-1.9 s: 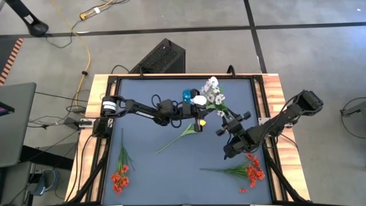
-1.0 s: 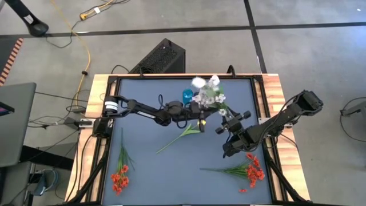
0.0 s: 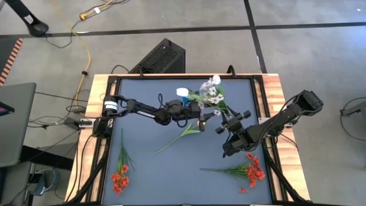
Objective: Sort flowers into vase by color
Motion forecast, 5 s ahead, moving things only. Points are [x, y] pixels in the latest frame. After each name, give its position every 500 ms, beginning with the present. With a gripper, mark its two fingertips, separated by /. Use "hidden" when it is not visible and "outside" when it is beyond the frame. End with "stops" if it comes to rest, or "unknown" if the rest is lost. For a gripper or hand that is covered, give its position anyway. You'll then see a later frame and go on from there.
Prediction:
white tulip: [205, 104] [203, 101] [208, 103] [211, 108] [213, 110] [212, 109] [212, 107] [211, 107] stops
pale lilac-white blossom bunch: [213, 101] [212, 101] [217, 100] [217, 103] [217, 105] [216, 104] [216, 104] [214, 103] [206, 102] [203, 101] [203, 102]
robot's left gripper: [217, 105]/[219, 111] [217, 105]/[218, 107] [222, 108]/[222, 108] [222, 112]/[222, 112] [221, 112]/[221, 114] [219, 108]/[220, 114] [215, 108]/[216, 114] [201, 113]/[200, 120] [183, 128]/[179, 133] [189, 112]/[187, 119] [188, 131]/[184, 137]

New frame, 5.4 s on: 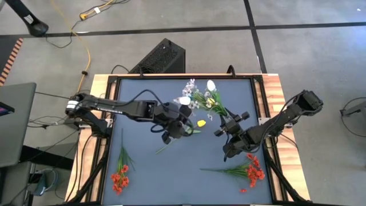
pale lilac-white blossom bunch: [202, 102] [200, 106] [197, 107] [199, 106] [198, 108] [197, 109] [196, 110] stops
robot's left gripper: [192, 127]/[188, 133] [192, 131]/[188, 137] [191, 131]/[187, 136] [194, 135]/[188, 141] [197, 134]/[190, 142] [193, 138]/[186, 146] [194, 126]/[187, 133] [193, 126]/[186, 132] [193, 131]/[186, 138] [190, 133]/[186, 136] [188, 137]/[187, 139]

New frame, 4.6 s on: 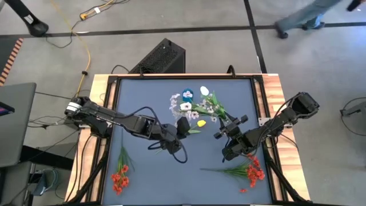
white tulip: [208, 114] [208, 114] [208, 114] [208, 115] [205, 117] [203, 120] [203, 122] [205, 120] stops
pale lilac-white blossom bunch: [195, 112] [195, 112] [195, 112] [195, 112] [192, 115] [186, 121] [177, 127] [173, 127] [182, 125] [186, 132] [185, 138]
robot's left gripper: [189, 134]/[187, 136] [189, 137]/[187, 139] [189, 136]/[186, 140] [189, 137]/[185, 141] [190, 142]/[186, 146] [191, 146]/[186, 152] [187, 140]/[182, 147] [189, 137]/[184, 144] [193, 136]/[188, 143] [191, 139]/[187, 143] [189, 140]/[187, 142]
robot's right gripper: [218, 115]/[224, 111] [218, 115]/[224, 111] [218, 115]/[224, 111] [217, 117]/[222, 114] [212, 120]/[218, 117] stops

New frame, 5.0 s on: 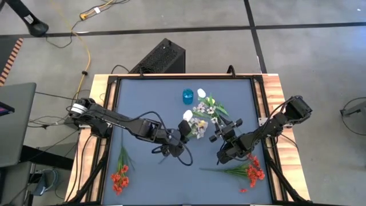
white tulip: [206, 120] [206, 117] [207, 120] [209, 135] [211, 146] [217, 144] [220, 143] [218, 144] [204, 142] [200, 153] [204, 148]
white tulip: [214, 109] [214, 110] [214, 112] [213, 125] [212, 135] [217, 132] [219, 131] [218, 134] [213, 135] [212, 130] [217, 135]
white blossom bunch: [212, 113] [212, 114] [212, 117] [213, 130] [213, 140] [216, 137] [217, 136] [215, 139] [208, 138] [206, 138] [209, 140]
robot's left gripper: [189, 140]/[187, 142] [177, 146]/[173, 150] [159, 151]/[156, 153] [171, 137]/[171, 137] [168, 145]/[168, 145] [178, 146]/[178, 146] [197, 145]/[197, 145] [208, 140]/[206, 148] [216, 130]/[216, 143] [216, 131]/[216, 143] [220, 130]/[220, 142]
robot's right gripper: [213, 118]/[219, 115] [213, 119]/[219, 115] [214, 121]/[219, 117] [218, 130]/[222, 125] [223, 139]/[223, 133] [220, 137]/[219, 130] [214, 137]/[214, 130] [214, 140]/[213, 133] [214, 139]/[213, 134] [211, 137]/[210, 133] [212, 139]/[212, 130]

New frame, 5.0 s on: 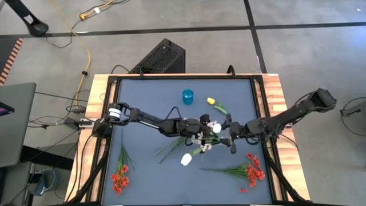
white tulip: [204, 148] [207, 145] [209, 138] [210, 138] [210, 136] [208, 135] [212, 132] [216, 128] [220, 125] [225, 125] [224, 126]
white tulip: [217, 135] [220, 129] [220, 124] [220, 124] [222, 129] [220, 131] [225, 129] [229, 127] [234, 126] [237, 127] [237, 128]
white blossom bunch: [209, 140] [213, 135] [214, 131] [214, 131] [214, 131] [213, 132] [218, 128] [223, 123] [228, 120] [231, 122] [230, 123]
robot's left gripper: [220, 130]/[220, 142] [222, 128]/[222, 140] [223, 124]/[222, 137] [223, 124]/[222, 137] [223, 123]/[222, 136] [223, 123]/[222, 136] [221, 123]/[221, 136] [211, 117]/[210, 129] [188, 98]/[189, 111] [165, 93]/[169, 104] [173, 125]/[177, 135]
robot's right gripper: [212, 139]/[212, 130] [223, 135]/[223, 126] [227, 138]/[227, 129] [221, 137]/[221, 128] [217, 137]/[218, 127] [217, 135]/[218, 128] [218, 137]/[219, 130] [218, 132]/[219, 125] [219, 129]/[220, 122] [219, 131]/[220, 125] [219, 133]/[220, 126]

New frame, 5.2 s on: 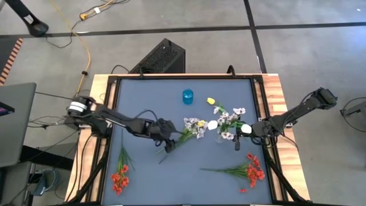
pale lilac-white blossom bunch: [185, 138] [185, 138] [185, 138] [185, 138] [184, 138] [186, 133] [187, 115] [190, 96] [188, 92] [180, 86] [200, 90]
robot's left gripper: [173, 132]/[178, 141] [173, 132]/[177, 142] [175, 139]/[177, 150] [177, 143]/[179, 153] [177, 142]/[179, 149] [179, 142]/[180, 143] [176, 122]/[176, 122] [189, 101]/[189, 101] [194, 101]/[194, 101] [188, 101]/[188, 101] [205, 105]/[205, 105]

